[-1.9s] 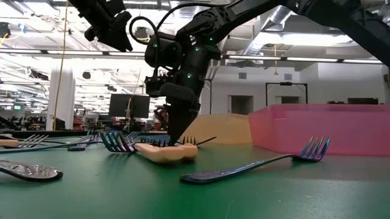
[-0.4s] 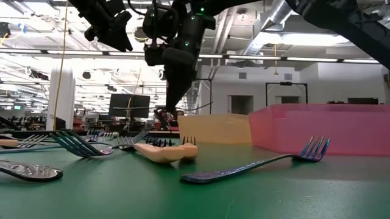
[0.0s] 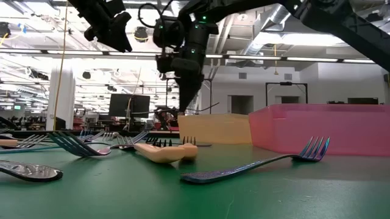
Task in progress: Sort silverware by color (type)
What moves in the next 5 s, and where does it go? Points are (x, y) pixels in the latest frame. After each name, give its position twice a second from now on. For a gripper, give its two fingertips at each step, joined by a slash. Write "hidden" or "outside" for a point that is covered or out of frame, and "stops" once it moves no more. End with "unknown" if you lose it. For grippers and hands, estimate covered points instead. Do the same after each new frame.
black fork: (177, 111) (199, 89) (234, 78) (262, 70) (289, 78) hidden hidden hidden hidden hidden hidden
robot's right gripper: (185, 109)/(185, 109) (201, 86)/(202, 86) (237, 78)/(237, 78) (263, 69)/(263, 69) (288, 78)/(289, 78) (299, 109)/(299, 109) (300, 131)/(301, 131) (302, 142)/(304, 142) (302, 141)/(304, 141) (297, 137)/(302, 137) (286, 118)/(292, 119)

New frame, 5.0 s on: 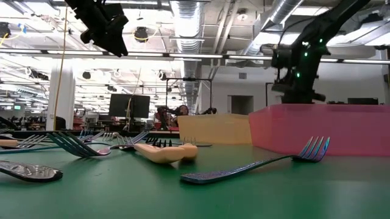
iridescent fork: (87, 140) (87, 140) (87, 140) (87, 140) (87, 140) (87, 140) (87, 140) (87, 140) (113, 108) (136, 76) (155, 47)
robot's left gripper: (121, 56)/(127, 55) (131, 58)/(130, 54) (125, 84)/(128, 83) (106, 104)/(110, 107) (105, 107)/(110, 110) (83, 129)/(86, 133) (75, 140)/(78, 142) (77, 142)/(77, 142) (107, 117)/(107, 117) (151, 54)/(151, 54) (161, 38)/(161, 38)
robot's right gripper: (286, 118)/(292, 119) (278, 102)/(283, 104) (274, 101)/(279, 102) (272, 100)/(277, 102) (270, 100)/(275, 101) (269, 99)/(273, 101) (265, 97)/(270, 99) (265, 97)/(270, 99) (263, 95)/(267, 97) (229, 62)/(232, 65) (212, 24)/(213, 29)

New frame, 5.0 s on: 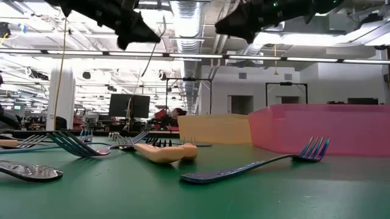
iridescent fork: (155, 47) (168, 54) (179, 59) (186, 59) (191, 59) (193, 59) (197, 60) (220, 58) (257, 67) (295, 86) (319, 97)
robot's left gripper: (161, 38)/(161, 38) (174, 48)/(174, 48) (183, 55)/(183, 55) (188, 52)/(188, 52) (195, 51)/(195, 51) (196, 51)/(196, 51) (197, 52)/(197, 52) (189, 60)/(192, 59) (170, 55)/(172, 54) (162, 56)/(164, 55) (163, 56)/(165, 54)
robot's right gripper: (212, 24)/(213, 29) (199, 32)/(203, 37) (191, 26)/(199, 34) (191, 26)/(200, 34) (191, 30)/(199, 37) (194, 38)/(201, 42) (197, 44)/(198, 44) (215, 44)/(215, 44) (251, 39)/(251, 39) (289, 77)/(289, 78) (301, 109)/(300, 109)

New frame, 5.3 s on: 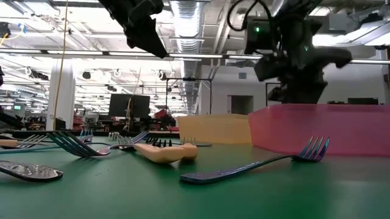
robot's left gripper: (163, 56)/(165, 55) (162, 57)/(164, 55) (162, 58)/(163, 56) (162, 58)/(164, 56) (163, 57)/(164, 55) (168, 43)/(169, 40) (149, 68)/(150, 65) (131, 92)/(132, 91) (118, 97)/(123, 96) (110, 104)/(117, 103) (105, 115)/(115, 114)
robot's right gripper: (303, 128)/(303, 128) (291, 146)/(289, 147) (289, 145)/(286, 146) (292, 134)/(284, 137) (278, 102)/(270, 108) (259, 62)/(253, 69) (232, 16)/(227, 25) (229, 32)/(223, 40) (222, 71)/(217, 76) (219, 71)/(215, 76) (217, 70)/(213, 75)

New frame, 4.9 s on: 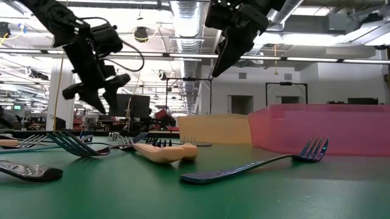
orange-handled fork: (117, 136) (117, 136) (115, 136) (115, 135) (135, 92) (136, 45) (133, 16) (134, 10) (144, 10) (160, 10) (165, 11)
robot's left gripper: (106, 113)/(116, 112) (107, 123)/(118, 122) (108, 141)/(118, 142) (117, 140)/(118, 140) (146, 97)/(147, 97) (142, 36)/(142, 35) (138, 1)/(138, 0) outside (144, 0)/outside outside outside
robot's right gripper: (218, 70)/(214, 75) (213, 68)/(210, 73) (214, 68)/(210, 73) (212, 67)/(209, 72) (194, 54)/(191, 59) outside/(163, 2) outside outside outside outside outside

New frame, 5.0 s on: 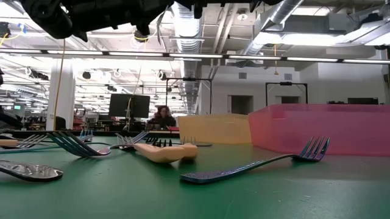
orange-handled fork: (165, 11) (167, 18) (182, 36) (200, 64) (216, 102) hidden hidden hidden hidden hidden hidden
robot's left gripper: outside (175, 18)/(176, 14) (171, 43)/(173, 38) (166, 61)/(169, 57) (164, 64)/(168, 60) (163, 66)/(167, 62) (162, 67)/(166, 64) (162, 69)/(166, 65) (153, 78)/(155, 77) (149, 65)/(149, 64) (152, 60)/(151, 59)
robot's right gripper: outside outside/(163, 1) (170, 22)/(171, 24) (202, 72)/(202, 72) (216, 113)/(215, 111) (223, 131)/(222, 129) (229, 139)/(225, 137) (225, 136)/(219, 132) (221, 100)/(216, 98) (253, 51)/(248, 55) (271, 38)/(269, 43)

